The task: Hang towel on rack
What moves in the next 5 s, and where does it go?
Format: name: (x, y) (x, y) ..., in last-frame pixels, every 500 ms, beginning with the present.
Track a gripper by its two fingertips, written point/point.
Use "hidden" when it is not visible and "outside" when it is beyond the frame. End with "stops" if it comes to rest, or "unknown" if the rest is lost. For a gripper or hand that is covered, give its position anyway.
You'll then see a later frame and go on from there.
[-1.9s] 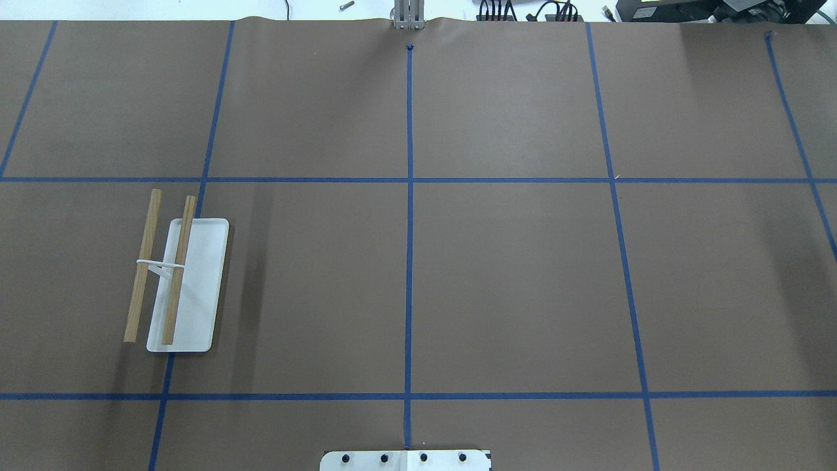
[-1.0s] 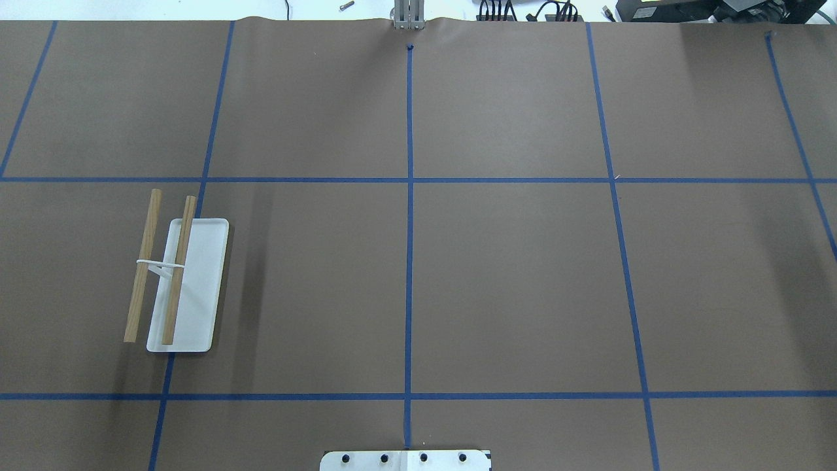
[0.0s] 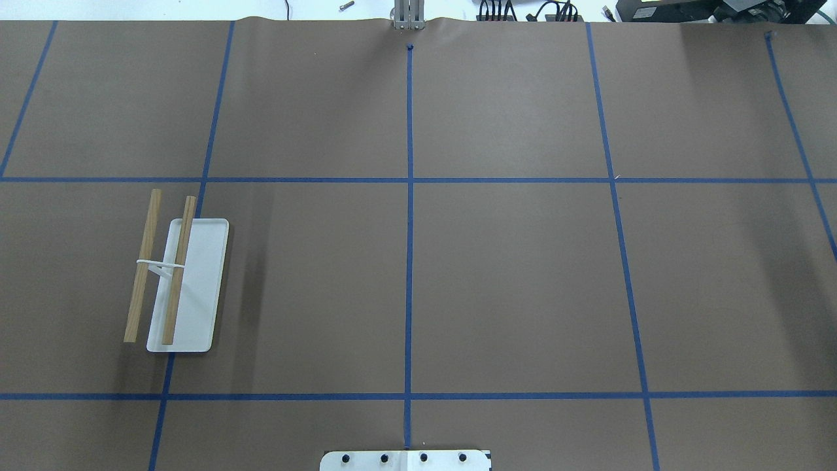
blue and grey towel: hidden hidden hidden hidden hidden hidden hidden hidden hidden (827, 174) (751, 136)
robot's right gripper: outside outside outside outside outside outside outside outside outside outside (770, 91)/(772, 90)

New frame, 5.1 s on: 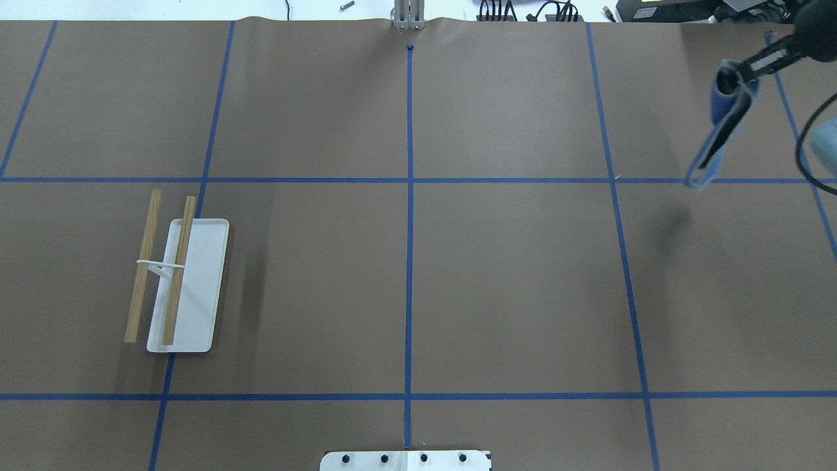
blue and grey towel: (723, 122) (575, 144) (475, 183) (394, 214) (343, 229) (339, 222) (335, 216) (334, 214) stops
robot's left gripper: outside outside (47, 91)/(81, 55) (159, 118)/(195, 74) (239, 162)/(276, 120) (279, 173)/(311, 131) (290, 183)/(323, 141) (302, 195)/(333, 153) (321, 179)/(329, 168) (325, 173)/(326, 172) (319, 172)/(319, 171)
robot's right gripper: (728, 85)/(730, 84) (568, 106)/(570, 105) (441, 158)/(444, 157) (355, 195)/(357, 193) (326, 192)/(329, 190) (324, 184)/(326, 182) (318, 176)/(321, 174) (319, 170)/(321, 168) (321, 169)/(324, 167) (324, 170)/(328, 167) (319, 179)/(368, 152)

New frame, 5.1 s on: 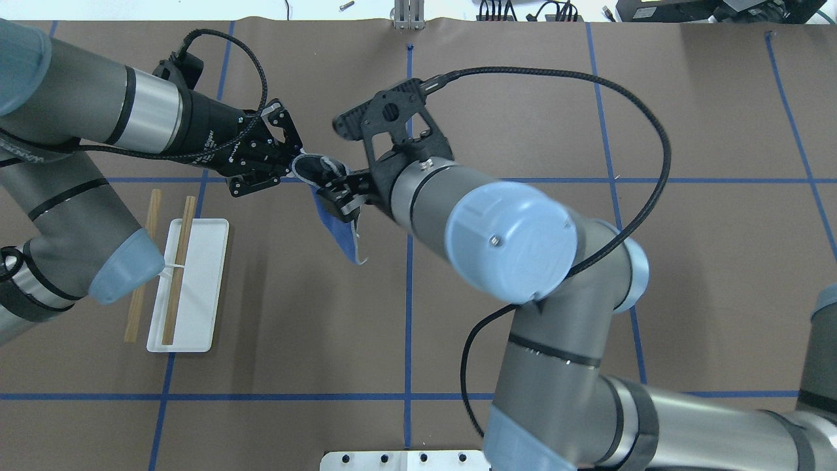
blue and grey towel: (336, 208) (291, 211) (247, 213) (202, 225) (174, 231) (161, 222) (157, 219) (167, 220) (184, 221) stops
robot's left gripper: (315, 170)/(316, 169) (271, 158)/(272, 157) (234, 171)/(234, 170) (194, 194)/(195, 194) (155, 211)/(156, 211) (115, 195)/(115, 195) (105, 194)/(106, 194) (83, 192)/(112, 186) (42, 170)/(80, 165) outside outside
robot's right gripper: (334, 175)/(388, 146) (432, 136)/(484, 112) (493, 107)/(543, 89) (546, 98)/(596, 85) (583, 99)/(634, 85) (585, 100)/(636, 86) (586, 101)/(637, 87) (587, 102)/(638, 88) (618, 92)/(668, 78) (708, 86)/(759, 68) (812, 117)/outside

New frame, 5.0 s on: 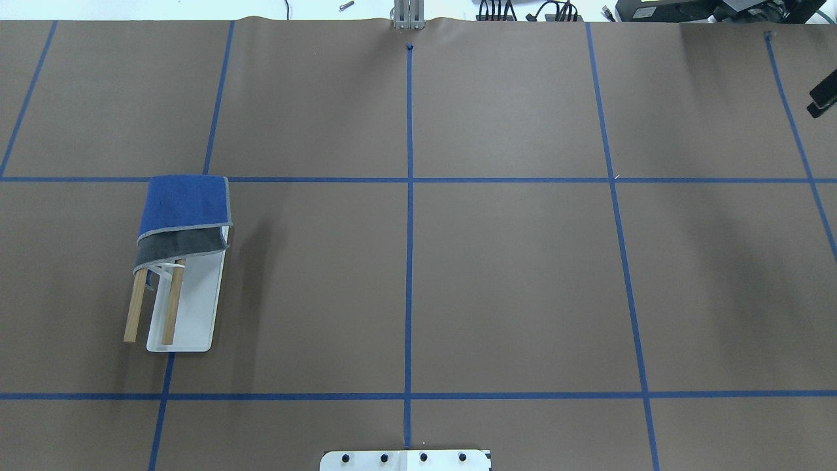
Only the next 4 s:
robot's right gripper: (807, 115)/outside outside outside outside outside outside outside outside outside

